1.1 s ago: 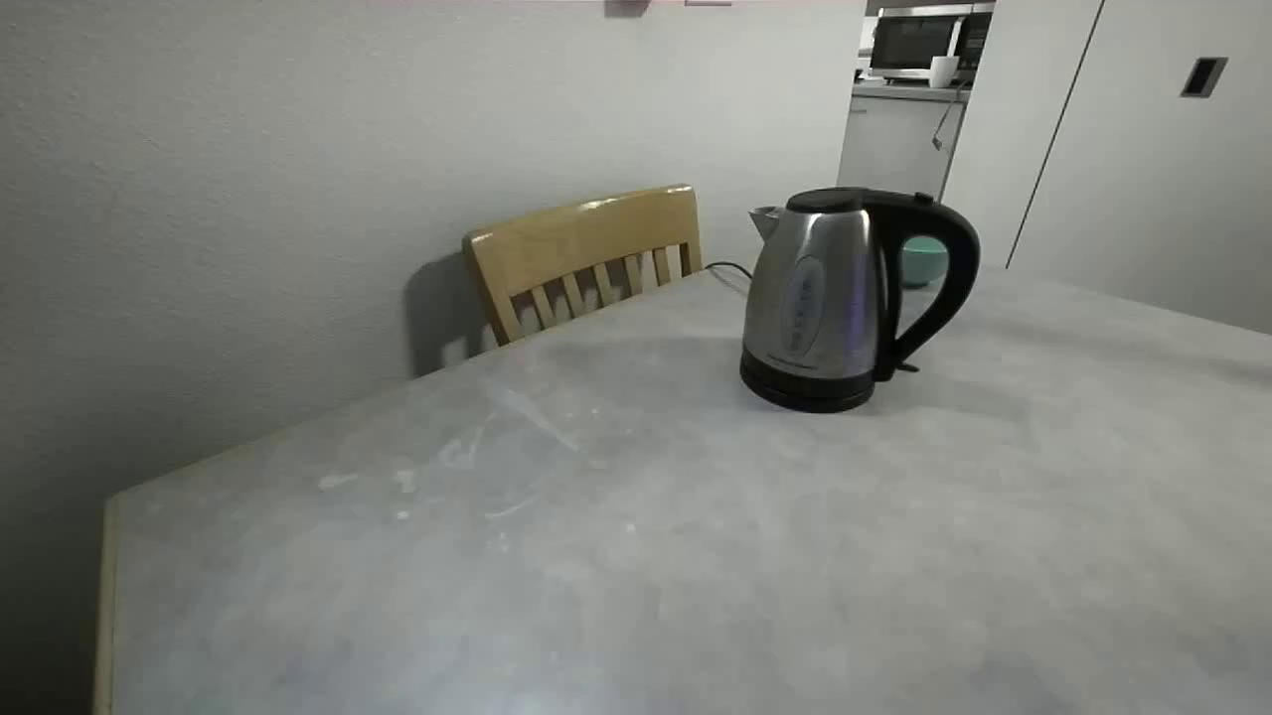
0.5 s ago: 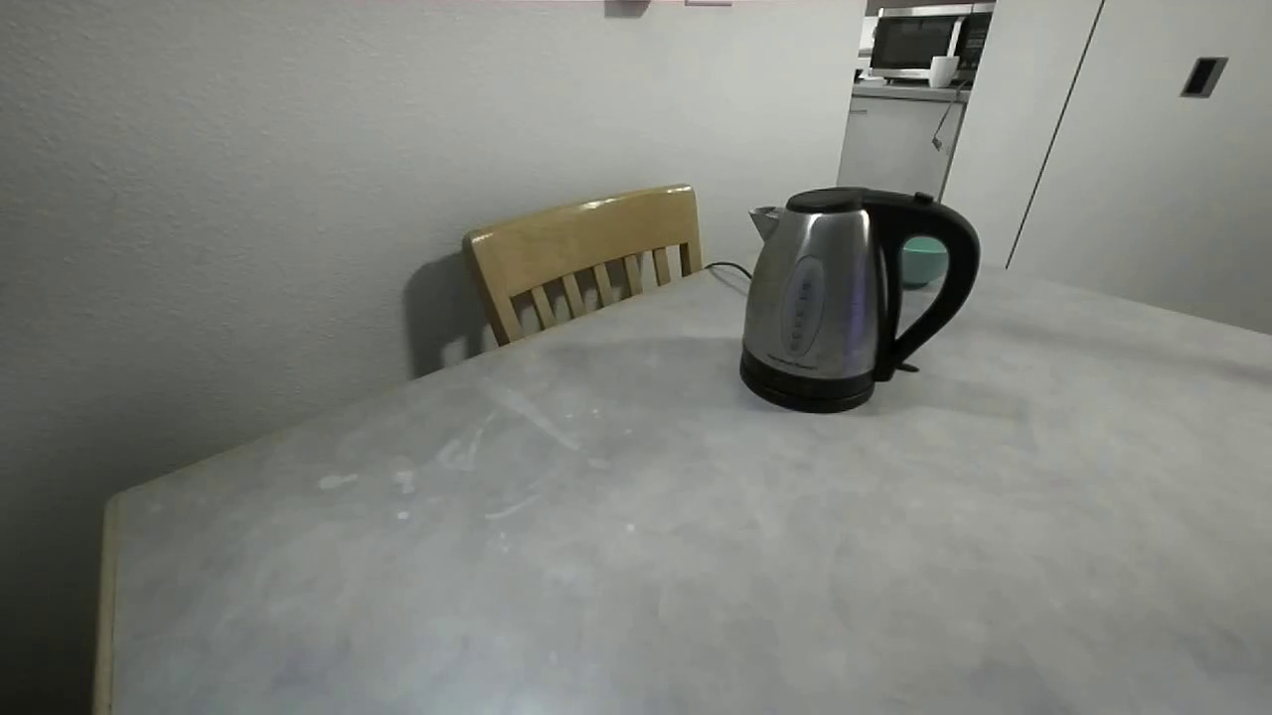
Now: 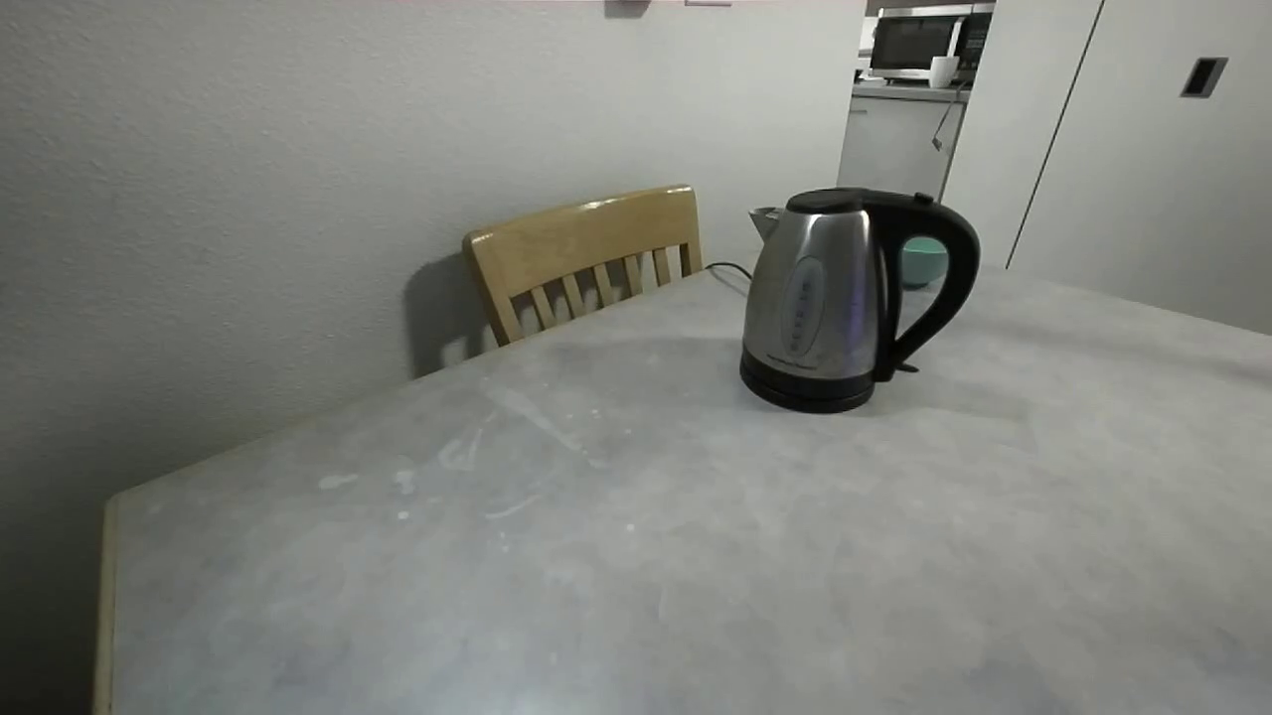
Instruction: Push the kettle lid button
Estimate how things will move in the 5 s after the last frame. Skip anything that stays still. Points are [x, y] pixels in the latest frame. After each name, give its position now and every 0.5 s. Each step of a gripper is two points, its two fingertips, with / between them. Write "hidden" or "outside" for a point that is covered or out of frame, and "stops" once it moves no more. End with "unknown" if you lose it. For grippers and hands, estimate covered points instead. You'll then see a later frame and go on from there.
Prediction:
black kettle lid: [829, 199] [829, 199] [829, 199] [829, 199] [829, 199] [829, 199] [829, 199] [829, 199] [846, 172] [856, 159] [857, 159]
gripper: outside outside [1150, 97]/[1184, 136] [1022, 96]/[1037, 118] [952, 135]/[952, 135] [909, 147]/[909, 147] [910, 158]/[910, 159] [917, 155]/[917, 155] [921, 199]/[921, 199] [918, 198]/[918, 198] [911, 189]/[911, 189]

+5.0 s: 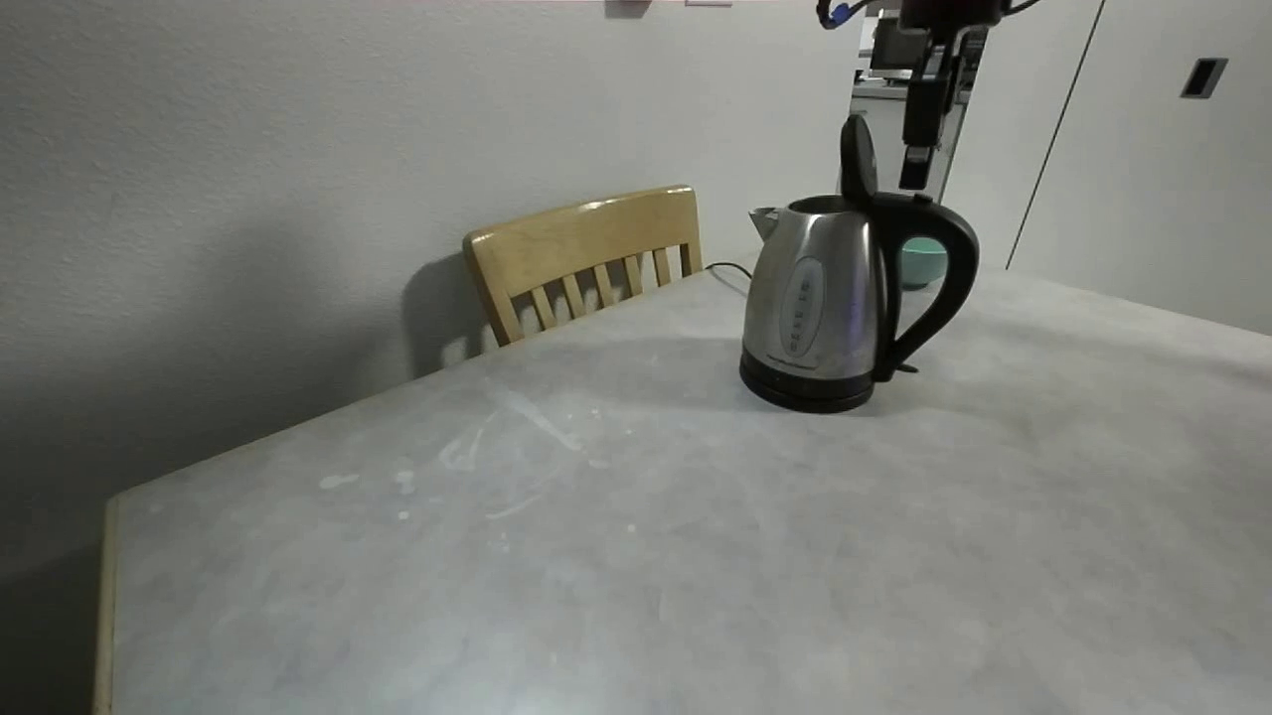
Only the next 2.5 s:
gripper: [911, 189]/[911, 189] [942, 136]/[942, 136] [971, 115]/[972, 115] [971, 110]/[979, 120] [978, 98]/[994, 111] [997, 92]/[1018, 104]

